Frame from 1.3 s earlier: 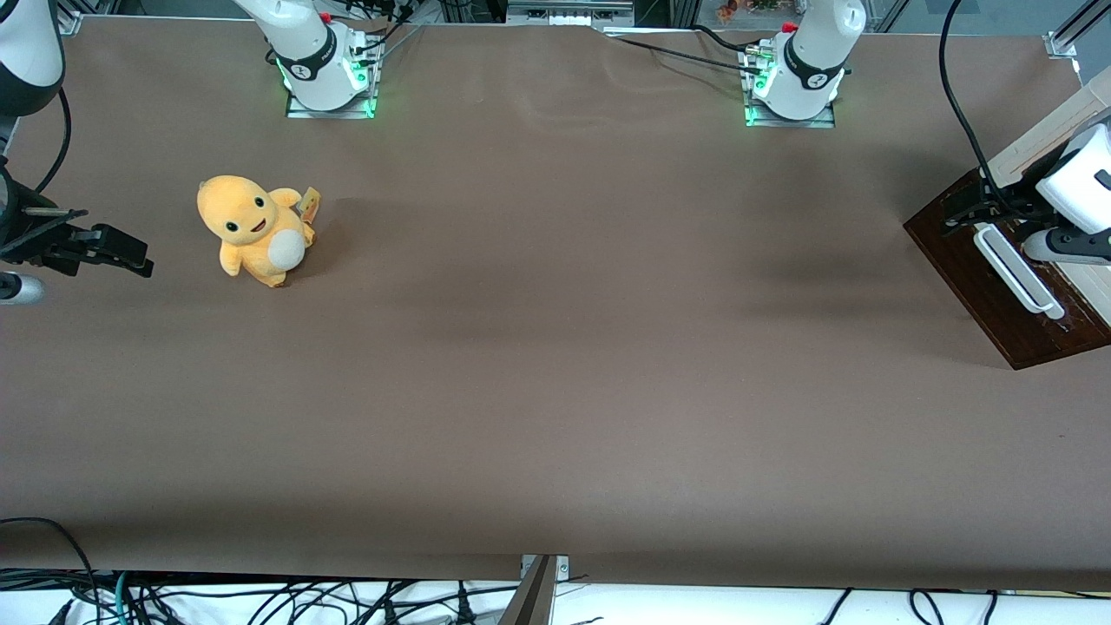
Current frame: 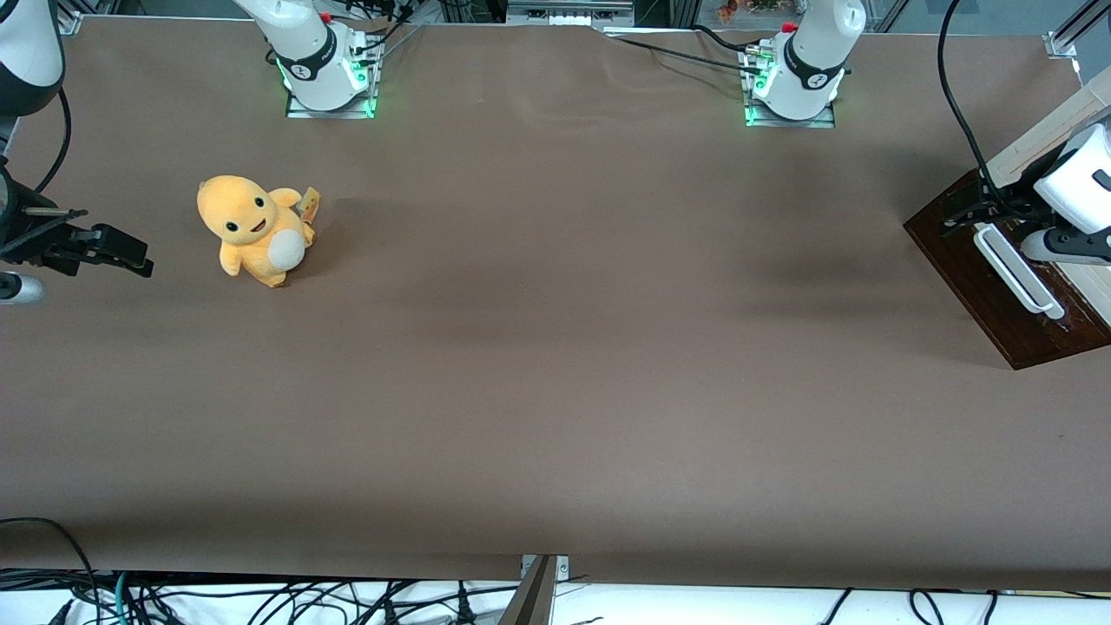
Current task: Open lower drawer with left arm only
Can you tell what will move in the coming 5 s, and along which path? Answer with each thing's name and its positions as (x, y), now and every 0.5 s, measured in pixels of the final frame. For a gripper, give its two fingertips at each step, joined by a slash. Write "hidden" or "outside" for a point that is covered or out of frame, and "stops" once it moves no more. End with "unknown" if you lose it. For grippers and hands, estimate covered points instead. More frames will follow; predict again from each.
gripper: (941, 229)/(1011, 234) (942, 229)/(1012, 234) (942, 229)/(1012, 234) (933, 238)/(1000, 239) (915, 271)/(978, 261) (935, 264)/(999, 262) (958, 261)/(1018, 261) (969, 263)/(1024, 262) (995, 260)/(1013, 259) (990, 263)/(1007, 262) (963, 275)/(979, 274)

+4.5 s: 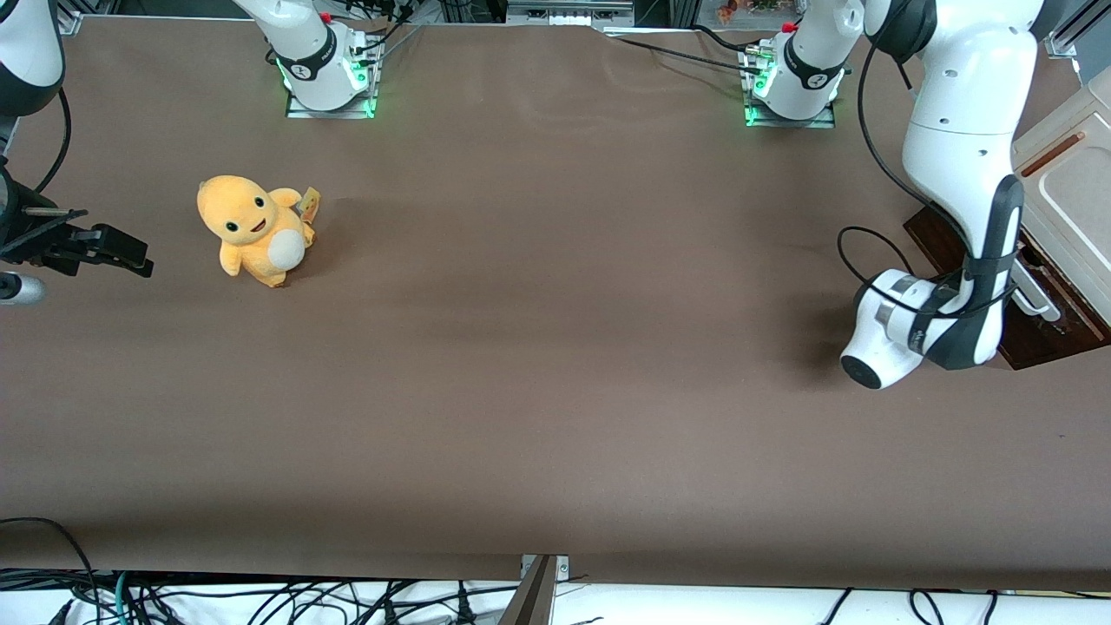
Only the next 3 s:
gripper: (991, 262)/(1008, 262) (964, 274)/(980, 274) (945, 280)/(966, 279) (874, 304)/(931, 296) (901, 317)/(952, 294) (926, 308)/(981, 301) (945, 255)/(1015, 264)

